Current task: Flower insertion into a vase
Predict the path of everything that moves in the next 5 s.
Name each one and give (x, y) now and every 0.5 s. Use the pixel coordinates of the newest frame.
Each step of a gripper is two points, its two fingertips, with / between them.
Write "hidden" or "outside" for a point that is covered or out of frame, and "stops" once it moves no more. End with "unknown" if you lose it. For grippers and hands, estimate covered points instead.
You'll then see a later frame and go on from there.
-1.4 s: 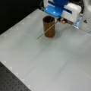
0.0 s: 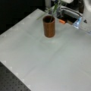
green-stemmed flower: (57, 4) (55, 1) (55, 1) (55, 2) (56, 3) (56, 2) (56, 2) (56, 3) (56, 3) (56, 3) (55, 5)
gripper: (57, 4)/(58, 5) (56, 1)/(56, 1) (53, 0)/(54, 0) (53, 0)/(54, 0) (55, 1)/(56, 1) outside outside outside outside outside outside

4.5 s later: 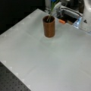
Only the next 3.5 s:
green-stemmed flower: (56, 3) (55, 5) (55, 7) (54, 9) (54, 9) stops
gripper: outside outside outside (54, 5)/(54, 6) (53, 8)/(54, 8) (49, 8)/(56, 11) (42, 13)/(51, 18) (40, 21)/(50, 28)

